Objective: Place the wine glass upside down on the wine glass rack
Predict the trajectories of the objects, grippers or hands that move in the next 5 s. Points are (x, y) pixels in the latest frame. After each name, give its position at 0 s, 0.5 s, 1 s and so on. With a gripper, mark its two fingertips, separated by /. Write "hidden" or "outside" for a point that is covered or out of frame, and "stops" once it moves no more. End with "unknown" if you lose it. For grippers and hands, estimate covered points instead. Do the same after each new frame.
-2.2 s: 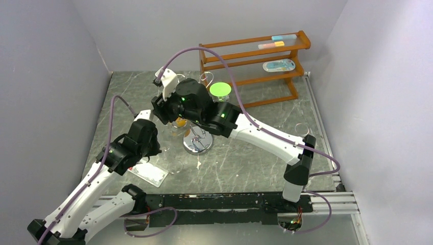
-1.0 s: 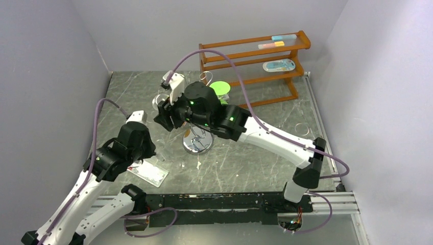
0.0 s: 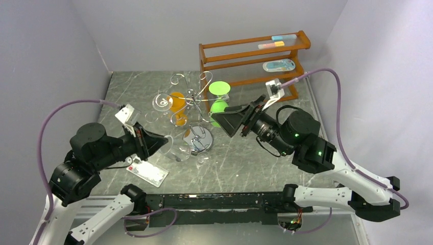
clear wine glass: (183, 152) (200, 117) (211, 89) (215, 76) (220, 63) (219, 67) (219, 70) (231, 77) (253, 102) (233, 133) (227, 138)
robot's left gripper: (166, 137)/(167, 138) (178, 103)/(179, 104) (188, 66)/(188, 67) (195, 48)/(195, 49) (194, 53)/(194, 54) (191, 61)/(191, 62) (191, 63)/(191, 64) (186, 76)/(193, 88) (187, 108)/(194, 127) (197, 105)/(200, 116) (221, 118)/(224, 120)
robot's right gripper: (213, 114)/(225, 108) (246, 106)/(253, 106) (260, 104)/(262, 104) (235, 77)/(233, 82) (231, 61)/(228, 66) (236, 58)/(233, 61) (229, 60)/(228, 61) (237, 66)/(237, 66) (262, 89)/(262, 89) (230, 129)/(230, 128) (223, 132)/(223, 131)

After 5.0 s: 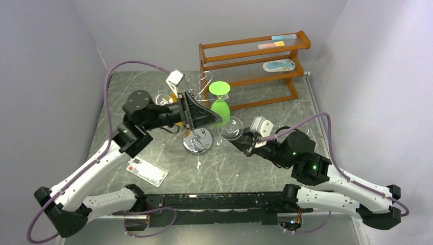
clear wine glass: (227, 138) (227, 138) (226, 140) (225, 141) (222, 143) (220, 141) (219, 139) (219, 139) (222, 132) (218, 127) (213, 123)
robot's left gripper: (219, 116)/(221, 118) (225, 122)/(226, 122) (226, 125)/(226, 125) (224, 125)/(224, 124) (221, 125)/(221, 125) (215, 122)/(215, 121) (213, 120)/(213, 120) (211, 119)/(211, 115) (201, 113)/(204, 106) (186, 99)/(196, 103) (180, 100)/(195, 104)
robot's right gripper: (223, 132)/(224, 132) (222, 131)/(222, 130) (224, 135)/(226, 131) (222, 137)/(224, 133) (220, 136)/(221, 135) (218, 136)/(219, 135) (215, 135)/(216, 133) (217, 134)/(217, 134) (224, 128)/(224, 127) (219, 120)/(219, 119) (215, 117)/(215, 117)

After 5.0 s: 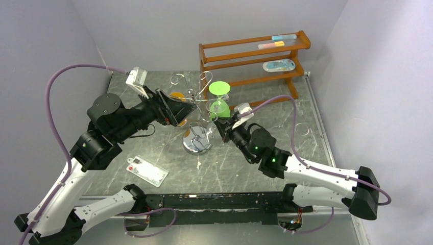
clear wine glass: (213, 123) (208, 125) (206, 130) stops
robot's left gripper: (181, 100)/(195, 104) (176, 99)/(191, 103) (174, 99)/(189, 103) (174, 99)/(189, 102) (174, 99)/(189, 102) (168, 98)/(186, 101) (127, 87)/(153, 84) (116, 85)/(143, 78) (105, 94)/(123, 85) (130, 116)/(143, 111) (141, 120)/(148, 118)
robot's right gripper: (215, 117)/(215, 117) (210, 116)/(211, 115) (205, 124)/(206, 123) (204, 130)/(204, 129) (207, 129)/(207, 128) (207, 127)/(207, 126) (205, 133)/(211, 123) (219, 135)/(227, 123) (227, 128)/(237, 121) (233, 127)/(244, 124) (234, 127)/(244, 123)

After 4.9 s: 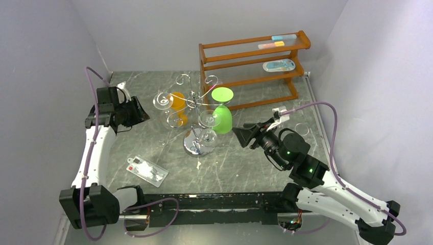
clear champagne flute: (157, 129) (145, 112) (147, 94) (173, 75) (199, 56) (202, 59) (203, 63) (200, 67) (208, 80) (205, 105) (189, 127)
robot's left gripper: (141, 120)/(148, 117) (137, 120)/(138, 120) (117, 83)/(119, 83) (123, 46)/(124, 45) (181, 57)/(181, 57) (184, 63)/(184, 63) (183, 66)/(183, 66) (182, 72)/(181, 72) (164, 97)/(172, 105) (163, 101)/(174, 117) (177, 98)/(179, 116)
robot's right gripper: (234, 127)/(244, 124) (236, 123)/(246, 119) (243, 106)/(253, 104) (218, 88)/(225, 88) (208, 71)/(211, 74) (222, 60)/(222, 65) (218, 55)/(218, 58) (214, 55)/(214, 55) (222, 63)/(222, 63) (209, 89)/(210, 89) (181, 123)/(181, 122)

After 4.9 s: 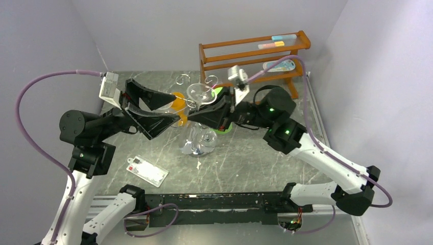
clear champagne flute: (194, 123) (179, 137) (174, 137) (172, 137) (171, 136) (171, 136) (170, 138) (169, 139) (169, 142) (170, 145) (173, 146)
robot's left gripper: (175, 96)/(179, 115) (180, 105)/(181, 117) (182, 112)/(182, 118) (181, 113)/(181, 114) (179, 115)/(180, 116) (179, 118)/(180, 119) (177, 122)/(177, 123) (174, 124)/(174, 126) (174, 122)/(177, 129) (176, 131)/(176, 133) (179, 140)/(179, 142)
robot's right gripper: (188, 115)/(189, 113) (173, 130)/(173, 129) (166, 133)/(166, 131) (179, 142)/(181, 126) (193, 115)/(200, 104) (181, 109)/(188, 108) (178, 113)/(180, 114) (172, 119)/(172, 119) (172, 120)/(172, 120) (174, 120)/(175, 123) (197, 104)/(207, 108)

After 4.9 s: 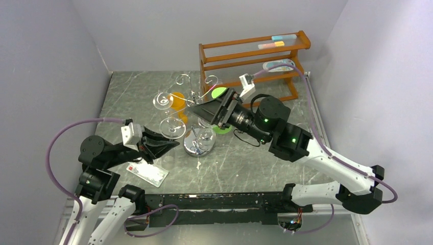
clear champagne flute: (170, 147) (180, 145) (185, 141) (185, 136) (184, 135) (182, 134) (183, 136) stops
robot's left gripper: (178, 138)/(178, 140) (186, 145)/(186, 146) (188, 135)/(189, 137) (187, 131)/(188, 133) (184, 127)/(185, 128) (181, 126)/(182, 127) (177, 127)/(178, 128) (180, 131)/(181, 132) (180, 129)/(185, 136) (165, 129)/(178, 139) (131, 125)/(150, 128)
robot's right gripper: (190, 108)/(198, 111) (213, 99)/(224, 102) (217, 101)/(228, 104) (218, 102)/(228, 105) (219, 102)/(229, 105) (220, 102)/(230, 105) (222, 102)/(231, 105) (224, 103)/(233, 105) (226, 103)/(234, 106) (237, 101)/(250, 106) (275, 93)/(293, 103)

